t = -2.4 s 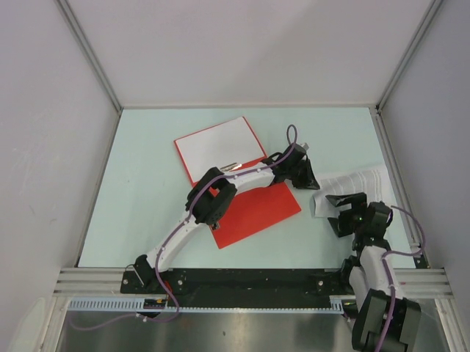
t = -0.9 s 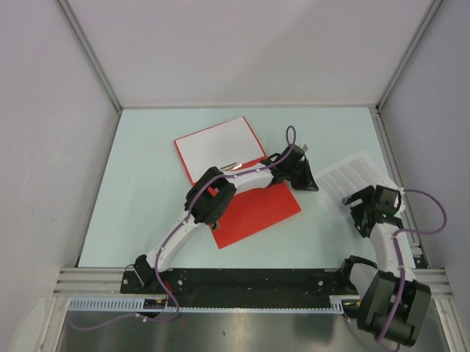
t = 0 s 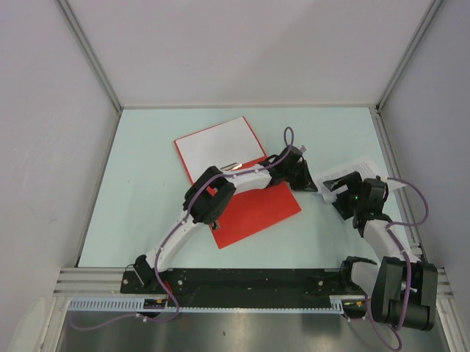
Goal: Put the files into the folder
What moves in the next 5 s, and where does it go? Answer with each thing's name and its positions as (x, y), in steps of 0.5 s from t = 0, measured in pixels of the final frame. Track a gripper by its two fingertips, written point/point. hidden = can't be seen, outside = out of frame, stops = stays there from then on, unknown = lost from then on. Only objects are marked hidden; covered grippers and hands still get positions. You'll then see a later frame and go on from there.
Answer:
printed paper sheet: (356, 182) (342, 170) (330, 165) (324, 164) (321, 164) stops
robot's left gripper: (317, 191)/(317, 191) (317, 191)/(317, 191) (316, 191)/(316, 191) (315, 191)/(315, 191) (315, 190)/(315, 190) (315, 191)/(315, 191) (312, 190)/(316, 190) (319, 173)/(325, 173) (310, 177)/(314, 176) stops
robot's right gripper: (326, 182)/(334, 201) (331, 181)/(343, 196) (335, 179)/(350, 192) (339, 173)/(356, 187) (338, 167)/(357, 177) (325, 169)/(344, 179) (334, 169)/(354, 179) (335, 175)/(355, 185) (327, 171)/(346, 180) (313, 169)/(326, 181) (317, 164)/(327, 175)

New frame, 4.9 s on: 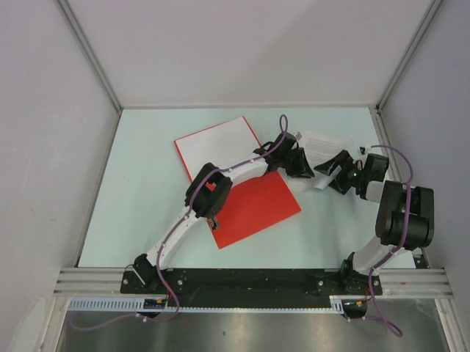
printed paper sheet: (320, 163) (320, 163) (319, 164) (327, 155) (316, 143) (269, 164) (261, 187) (256, 189) (251, 191) (248, 195) (247, 198)
robot's left gripper: (311, 177)/(314, 176) (311, 178)/(314, 177) (311, 178)/(314, 177) (306, 172)/(319, 169) (259, 142)/(271, 143) (195, 200)/(211, 195) (186, 210)/(197, 201) (188, 207)/(199, 199) stops
robot's right gripper: (316, 167)/(326, 180) (315, 160)/(328, 169) (331, 167)/(336, 173) (339, 155)/(339, 155) (320, 131)/(320, 131) (271, 165)/(271, 165) (267, 198)/(267, 198) (259, 201)/(259, 201) (247, 205)/(249, 208) (234, 218)/(239, 220) (229, 227)/(235, 230)

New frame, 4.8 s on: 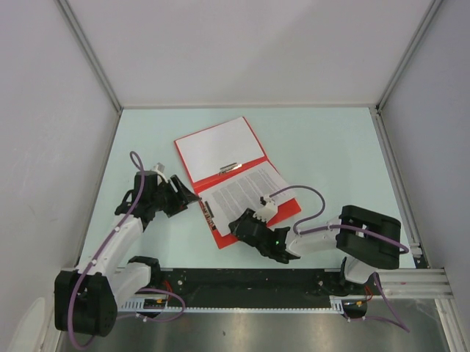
robot's left gripper: (187, 206)/(198, 198) (187, 206)/(198, 198) (186, 206)/(200, 197) (185, 201)/(202, 192) (190, 192)/(200, 185) (193, 194)/(199, 189) (194, 194)/(200, 190) (196, 195)/(201, 191) (200, 193)/(205, 190) (210, 202)/(217, 199) (208, 186)/(211, 185)
robot's right gripper: (231, 224)/(236, 226) (227, 227)/(237, 231) (218, 229)/(234, 236) (221, 247)/(242, 246) (230, 185)/(243, 184) (223, 208)/(223, 208) (220, 211)/(220, 211) stops

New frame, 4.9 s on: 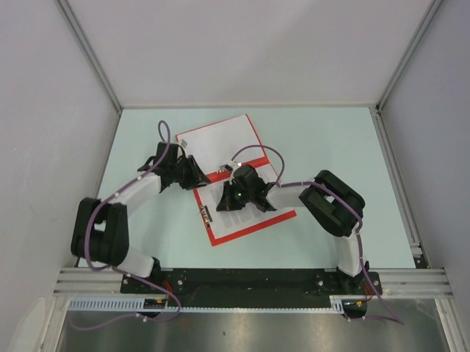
robot's left gripper: (207, 184)/(210, 182) (209, 194)/(210, 193) (209, 194)/(209, 194) (209, 194)/(209, 194) (208, 195)/(208, 195) (208, 195)/(208, 195) (193, 195)/(200, 192) (200, 206)/(202, 205) (200, 207)/(202, 206) (204, 204)/(204, 204) (206, 203)/(206, 203)
robot's right gripper: (218, 209)/(218, 209) (218, 210)/(218, 210) (212, 208)/(220, 209) (204, 208)/(211, 213) (200, 213)/(203, 215) (202, 217)/(202, 217) (204, 219)/(204, 219) (204, 219)/(204, 219) (205, 219)/(205, 219) (215, 220)/(215, 220) (217, 221)/(217, 221)

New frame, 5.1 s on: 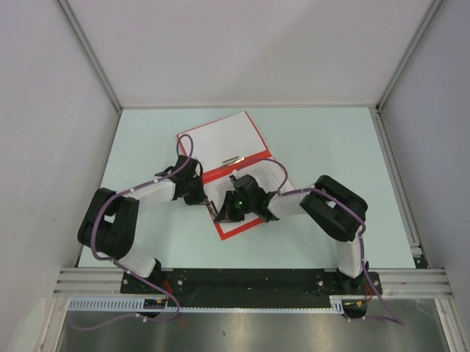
printed paper sheet: (250, 193) (250, 198) (253, 197) (254, 197) (248, 200) (212, 196) (191, 192) (191, 191) (201, 183) (207, 178) (209, 175)
red folder: (236, 174) (242, 177) (242, 177) (242, 177) (238, 178) (214, 174) (201, 169) (203, 168) (217, 163) (221, 160) (226, 159)
robot's left gripper: (207, 203)/(207, 203) (207, 202)/(207, 202) (192, 194)/(205, 191) (215, 190)/(229, 190) (218, 202)/(230, 203) (201, 217)/(215, 204) (198, 232)/(206, 208) (195, 218)/(204, 200) (203, 194)/(203, 194) (208, 180)/(208, 180) (209, 182)/(209, 182)
robot's right gripper: (217, 221)/(217, 221) (213, 220)/(213, 220) (211, 219)/(220, 223) (287, 166)/(307, 173) (277, 185)/(289, 189) (246, 195)/(246, 195) (224, 191)/(224, 191) (227, 194)/(227, 194) (230, 199)/(236, 208) (238, 213)/(256, 196) (236, 202)/(251, 184)

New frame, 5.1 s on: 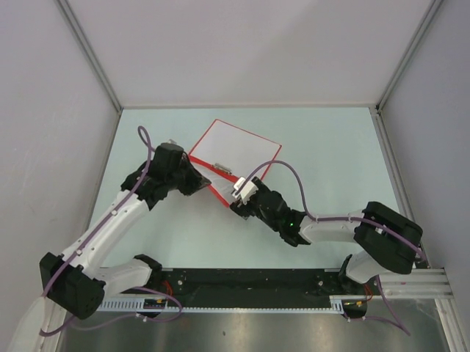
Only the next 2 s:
red folder: (227, 159) (236, 149) (307, 163) (327, 192) (330, 199)
robot's left gripper: (210, 182)/(210, 182) (208, 167)/(228, 156) (212, 159)/(232, 152) (235, 178)/(253, 175) (239, 183)/(257, 181)
robot's right gripper: (235, 200)/(249, 185) (252, 177)/(252, 177) (314, 187)/(314, 187) (338, 223)/(338, 223) (345, 209)/(355, 227)

